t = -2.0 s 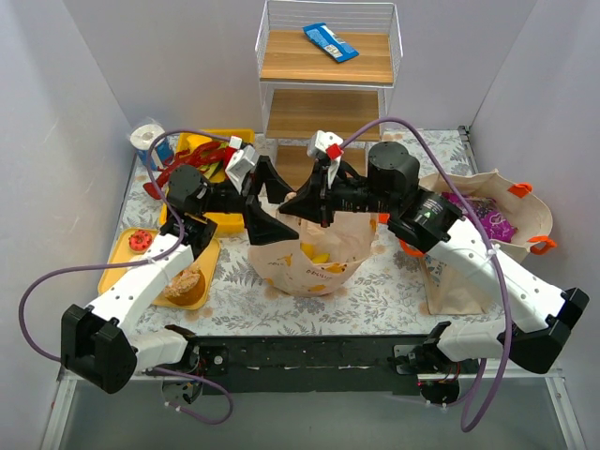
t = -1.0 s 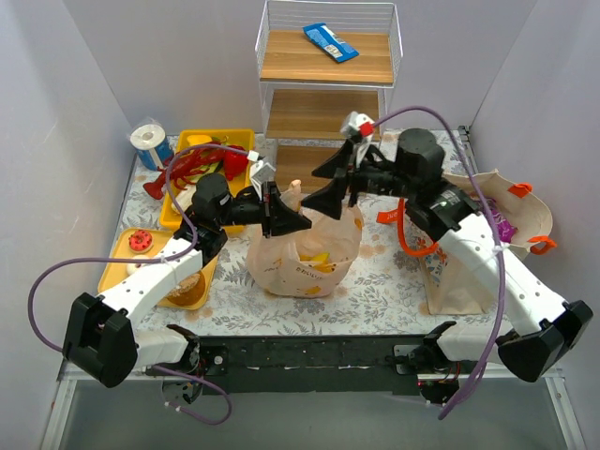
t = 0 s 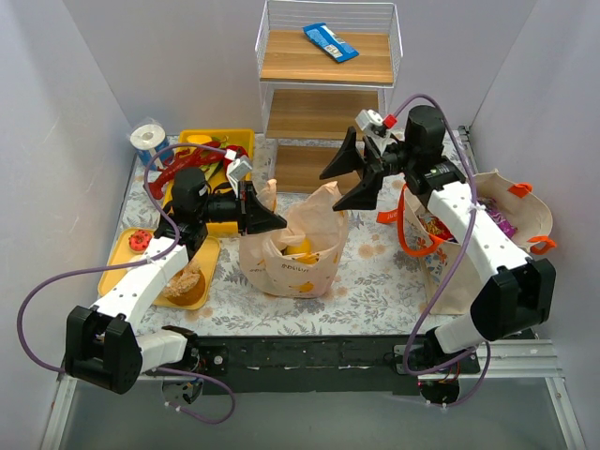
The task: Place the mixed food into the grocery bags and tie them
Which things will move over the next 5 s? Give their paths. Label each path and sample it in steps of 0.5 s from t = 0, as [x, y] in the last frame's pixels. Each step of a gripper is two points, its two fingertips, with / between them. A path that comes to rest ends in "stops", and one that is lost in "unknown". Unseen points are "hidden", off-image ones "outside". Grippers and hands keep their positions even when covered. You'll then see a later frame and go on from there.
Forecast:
banana-print plastic bag: [293, 244] [294, 247] [293, 248] [295, 251] [291, 252] [290, 257] [289, 265] [289, 274] [297, 272] [299, 277] [297, 277]
robot's left gripper: [286, 223]/[286, 224] [282, 221]/[282, 222] [248, 220]/[249, 220] [252, 236]/[253, 236] [253, 218]/[254, 218] [283, 239]/[283, 240] [278, 247]/[279, 247] [276, 245]/[277, 245] [296, 255]/[297, 256] [305, 281]/[306, 281] [306, 275]/[307, 281]
robot's right gripper: [332, 206]/[319, 178] [318, 205]/[317, 204] [355, 192]/[355, 192] [368, 235]/[368, 235] [341, 211]/[341, 211] [291, 232]/[291, 232] [286, 232]/[286, 232] [295, 275]/[295, 275] [306, 247]/[306, 247] [295, 249]/[295, 249] [286, 249]/[286, 249]

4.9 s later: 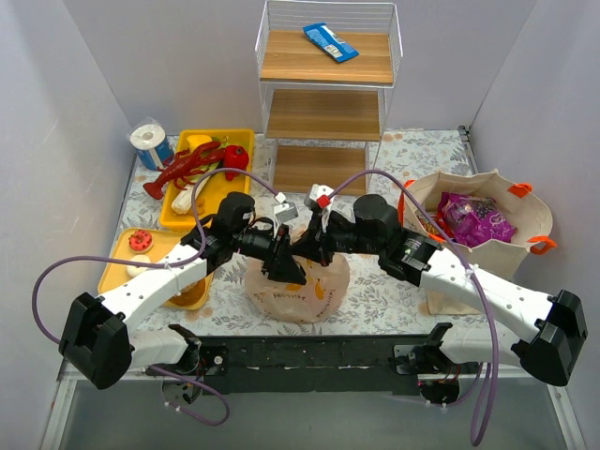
robot's left gripper: [306, 275]/[307, 282] [306, 266]/[309, 274] [309, 267]/[310, 270] [308, 269]/[309, 271] [308, 269]/[308, 270] [310, 265]/[310, 266] [310, 266]/[311, 270] [310, 259]/[314, 267] [310, 257]/[315, 272] [313, 256]/[318, 272] [318, 263]/[318, 264]
robot's right gripper: [287, 249]/[287, 249] [282, 248]/[282, 248] [282, 245]/[282, 245] [286, 246]/[294, 234] [299, 242]/[314, 224] [325, 247]/[339, 228] [326, 244]/[326, 244] [311, 249]/[311, 249] [305, 248]/[305, 248] [299, 245]/[299, 245] [300, 242]/[300, 242]

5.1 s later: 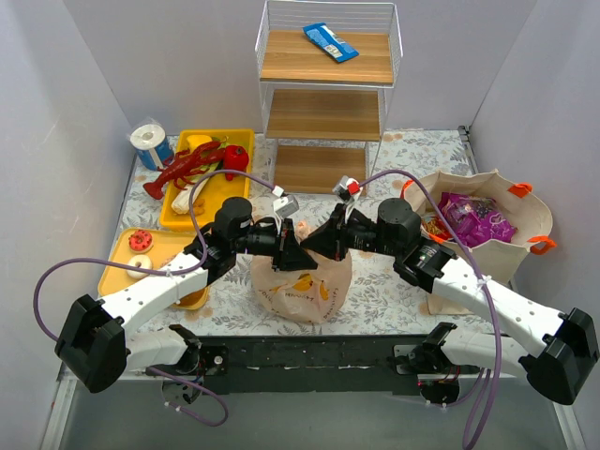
robot's left gripper: [318, 264]/[318, 265] [317, 265]/[317, 266] [318, 276]/[319, 277] [318, 277]/[318, 278] [315, 259]/[323, 280] [321, 254]/[326, 263] [323, 256]/[324, 258] [320, 258]/[323, 263] [319, 257]/[320, 258] [313, 265]/[317, 270] [315, 269]/[318, 275]
robot's right gripper: [300, 243]/[301, 241] [312, 225]/[323, 208] [309, 229]/[318, 222] [301, 244]/[303, 241] [304, 241]/[304, 241] [307, 242]/[307, 242] [317, 237]/[317, 237] [325, 240]/[325, 240] [319, 256]/[319, 256] [319, 275]/[319, 275] [318, 277]/[318, 277]

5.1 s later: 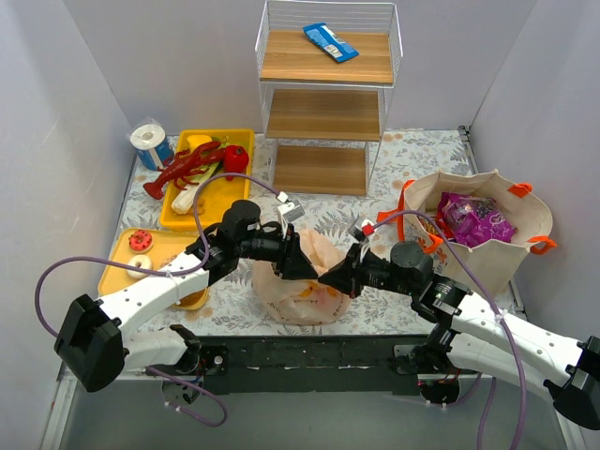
robot's left gripper: [315, 270]/[318, 275] [318, 274]/[319, 275] [315, 274]/[315, 275] [310, 273]/[310, 274] [308, 269]/[308, 271] [307, 262]/[308, 263] [308, 260]/[309, 262] [307, 264]/[308, 266] [304, 261]/[306, 263] [300, 248]/[312, 272] [312, 245]/[320, 262]
robot's right gripper: [318, 277]/[318, 277] [317, 282]/[317, 282] [316, 270]/[328, 249] [311, 275]/[315, 259] [306, 287]/[308, 276] [306, 282]/[311, 268] [301, 282]/[307, 266] [298, 277]/[302, 271] [301, 270]/[301, 270] [312, 271]/[312, 271] [315, 268]/[315, 268]

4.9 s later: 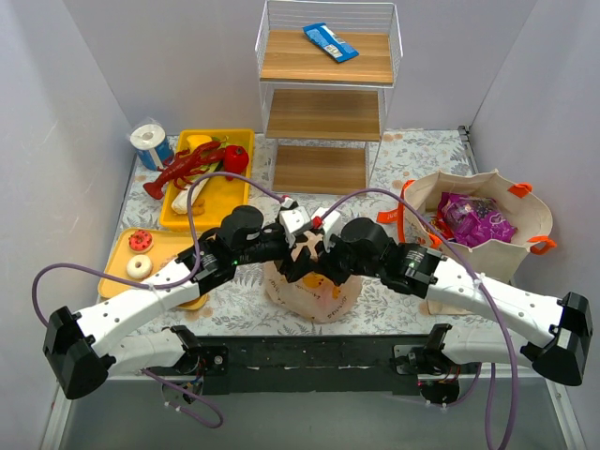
banana-print plastic bag: [312, 280] [321, 283] [323, 286] [323, 288] [323, 290] [323, 291] [322, 289] [321, 284] [320, 281] stops
robot's left gripper: [308, 240]/[320, 265] [319, 251]/[324, 267] [321, 262]/[324, 273] [317, 261]/[320, 276] [318, 263]/[320, 282] [321, 275]/[322, 284] [317, 275]/[317, 277] [315, 269]/[316, 271] [311, 261]/[312, 263] stops
robot's right gripper: [314, 268]/[314, 268] [320, 270]/[320, 270] [319, 277]/[319, 277] [318, 283]/[318, 283] [319, 290]/[319, 290] [318, 292]/[318, 292] [317, 292]/[324, 270] [333, 257]/[333, 257] [342, 264]/[343, 263] [332, 272]/[332, 272] [329, 261]/[329, 261]

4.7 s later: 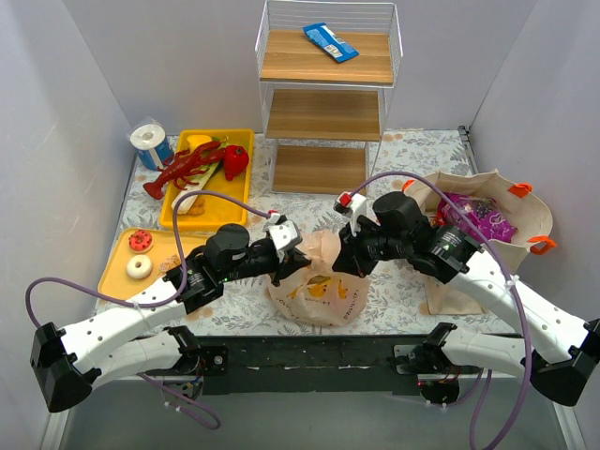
banana-print plastic bag: [318, 280] [318, 279] [318, 280] [318, 283] [317, 288] [316, 291] [315, 291] [315, 292] [314, 296] stops
robot's right gripper: [332, 267]/[332, 267] [326, 256]/[326, 256] [327, 272]/[328, 271] [324, 240]/[326, 239] [314, 286]/[314, 284] [308, 288]/[308, 285] [311, 286]/[311, 284] [305, 289]/[305, 289] [298, 295]/[298, 295] [305, 285]/[306, 284] [301, 286]/[302, 282]

